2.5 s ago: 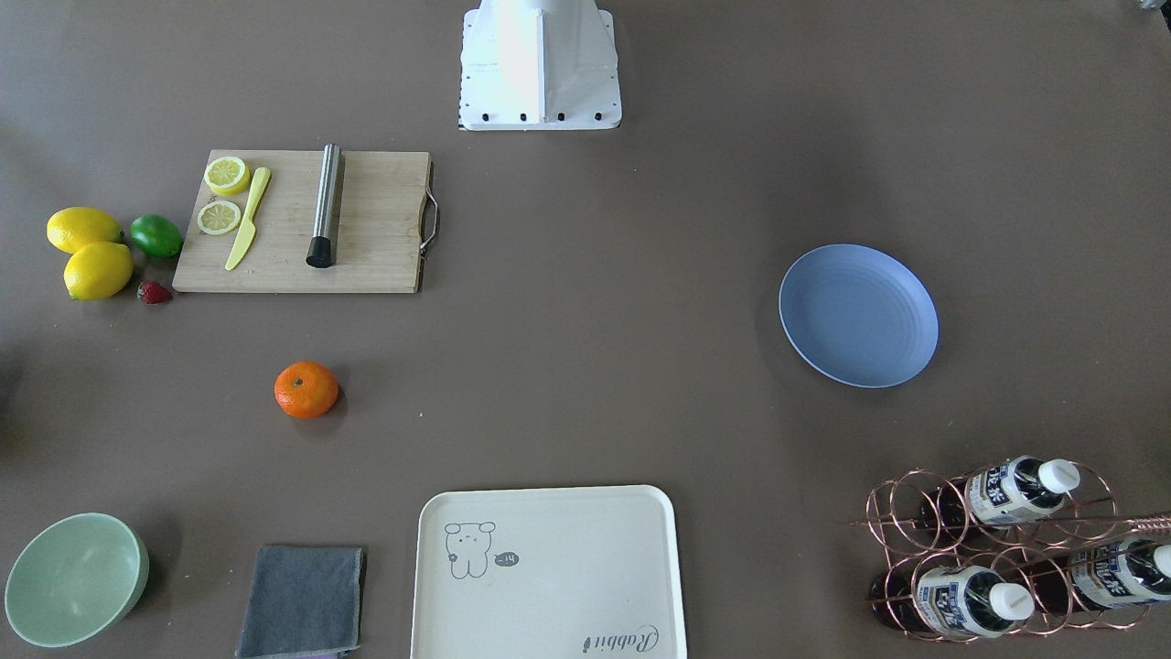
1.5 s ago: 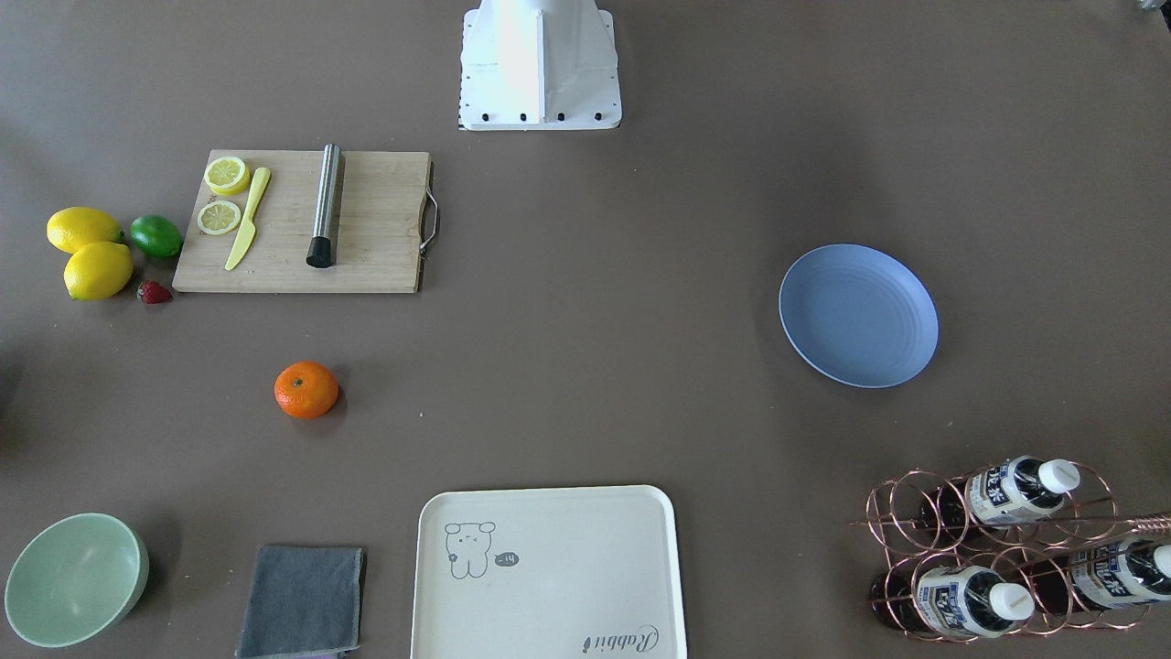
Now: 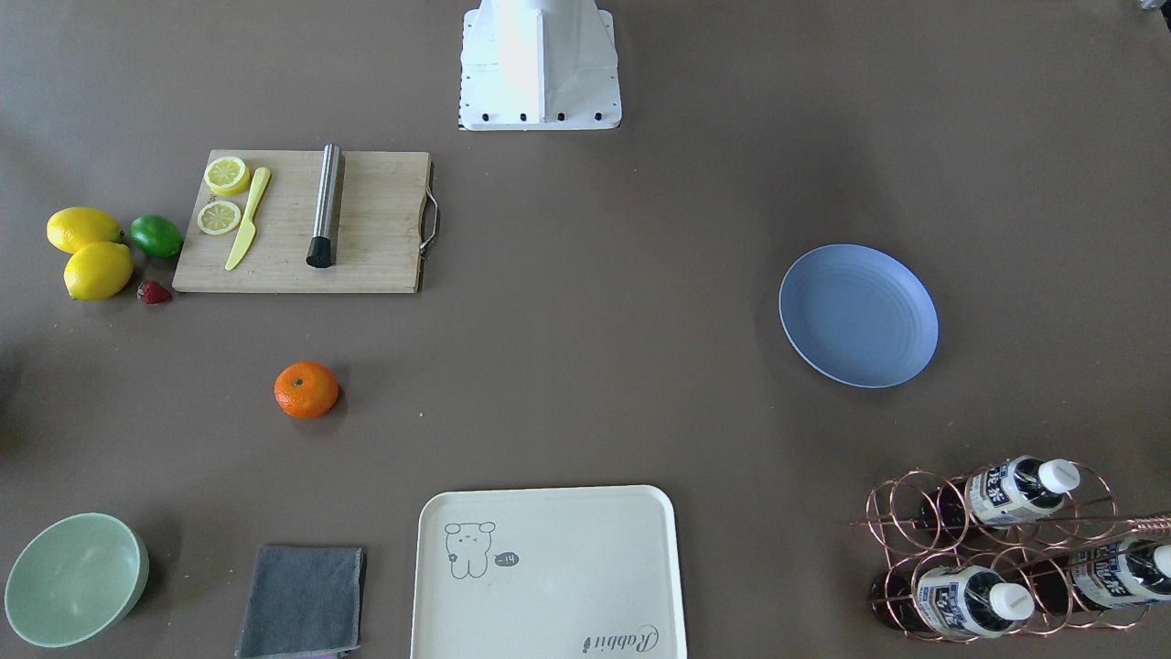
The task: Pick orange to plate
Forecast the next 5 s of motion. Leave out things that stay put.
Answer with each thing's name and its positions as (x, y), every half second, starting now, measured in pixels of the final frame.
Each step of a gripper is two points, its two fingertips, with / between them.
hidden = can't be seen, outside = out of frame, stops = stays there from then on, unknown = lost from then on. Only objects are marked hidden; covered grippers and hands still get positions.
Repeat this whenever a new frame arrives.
robot's left gripper: outside outside outside outside outside outside/(1150, 264) outside/(1125, 298) (1117, 336)/(1046, 314) (1074, 334)/(1010, 314) stops
robot's right gripper: outside outside outside outside outside outside outside outside (61, 350)/outside (227, 363)/(155, 363) (300, 366)/(231, 366)

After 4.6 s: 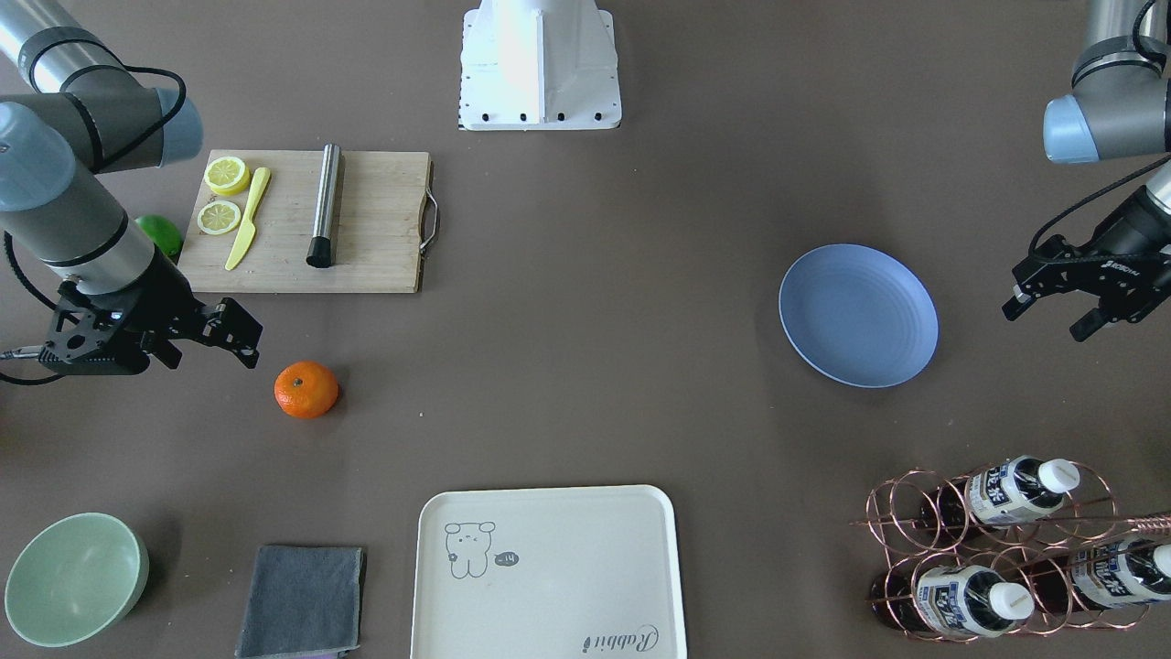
blue plate: (858, 315) (858, 315) (858, 315) (858, 315) (853, 315) (831, 314) (790, 311) (740, 307) (644, 293) (574, 287) (533, 289)
robot's left gripper: (1072, 336)/(1008, 316) (1072, 338)/(1009, 319) (1017, 336)/(961, 318) (939, 324)/(888, 306) (934, 321)/(889, 305) (905, 320)/(899, 318) (879, 325)/(877, 324) (826, 313)/(824, 312) (738, 299)/(736, 298) (664, 287)/(662, 286) (608, 291)/(606, 291)
robot's right gripper: (252, 362)/(182, 362) (310, 369)/(241, 369) (322, 376)/(254, 376) (323, 376)/(255, 376) (326, 376)/(258, 376) (326, 378)/(258, 377) (322, 385)/(253, 384) (335, 391)/(268, 390) (343, 389)/(277, 387) (338, 391)/(285, 390) (343, 390)/(290, 389)

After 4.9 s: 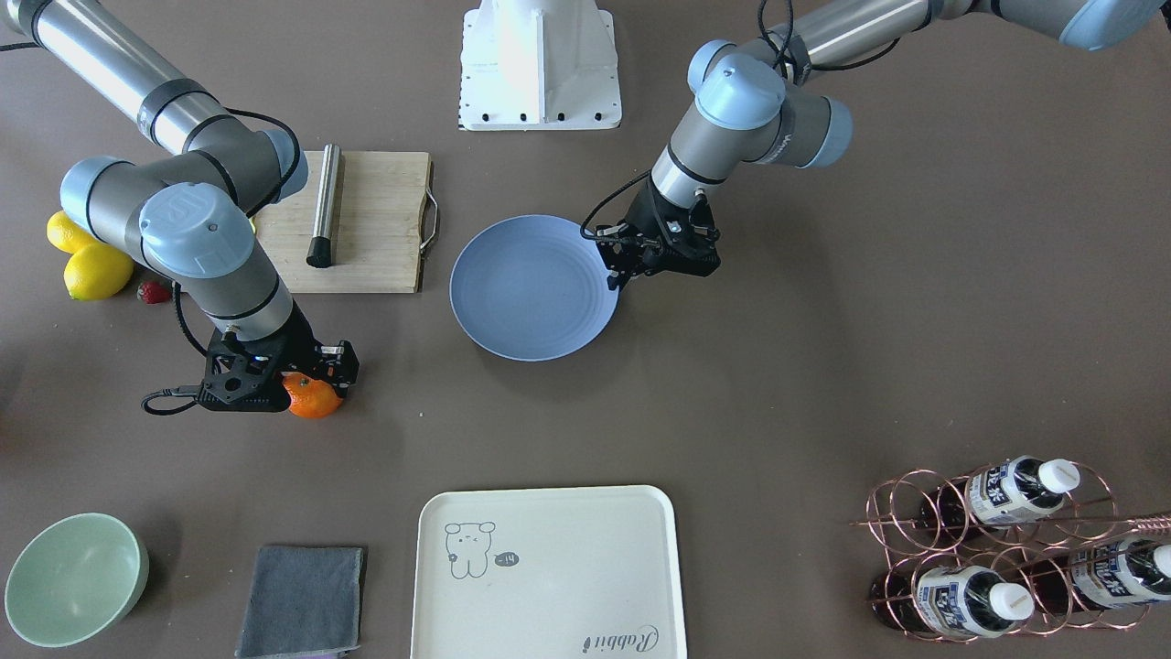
orange: (311, 390) (350, 360) (389, 330) (429, 316) (471, 314) (510, 313) (520, 318) (529, 322) stops
blue plate: (534, 287) (530, 299) (525, 310) stops
robot's left gripper: (613, 289)/(611, 288) (602, 316)/(599, 316) (642, 331)/(592, 326) (736, 350)/(672, 333) (868, 339)/(797, 316) (957, 334)/(882, 309) (993, 330)/(917, 304) (1068, 321)/(989, 292) (1159, 280)/(1080, 254) outside/(1157, 226) outside
robot's right gripper: (343, 391)/(290, 390) (351, 382)/(297, 382) (397, 340)/(342, 339) (478, 297)/(426, 297) (528, 300)/(478, 299) (536, 314)/(486, 312) (559, 321)/(497, 315) (573, 298)/(508, 294) (503, 288)/(430, 279) (224, 283)/(138, 284) outside

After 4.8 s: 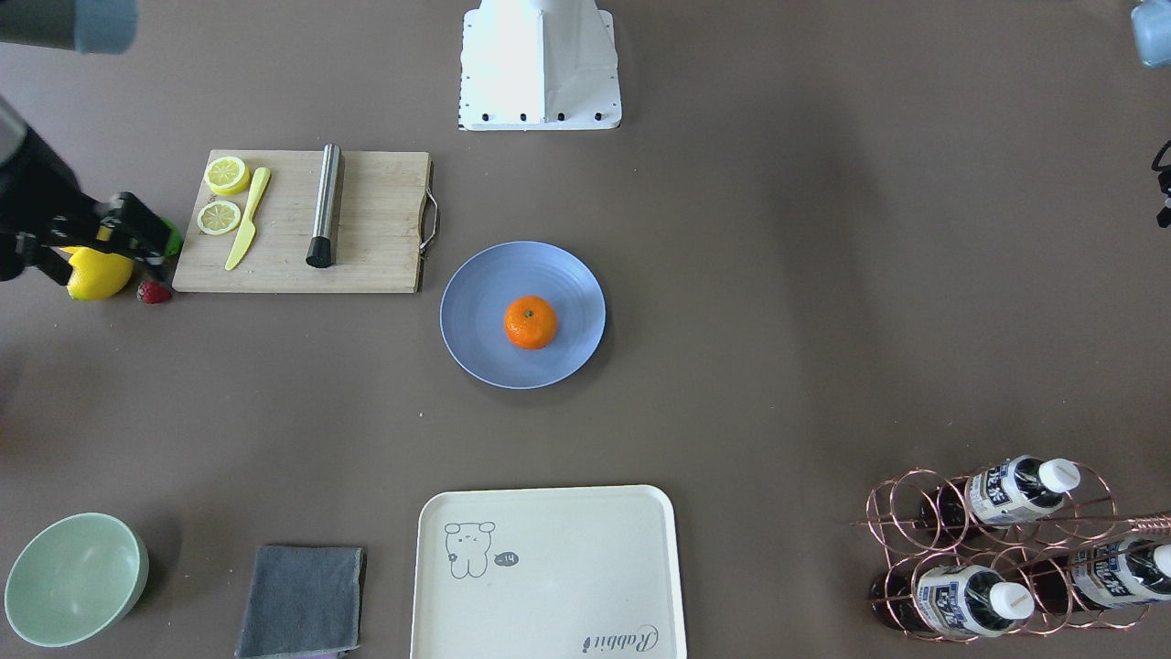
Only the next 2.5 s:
robot's right gripper: (41, 256)/outside outside outside outside outside outside

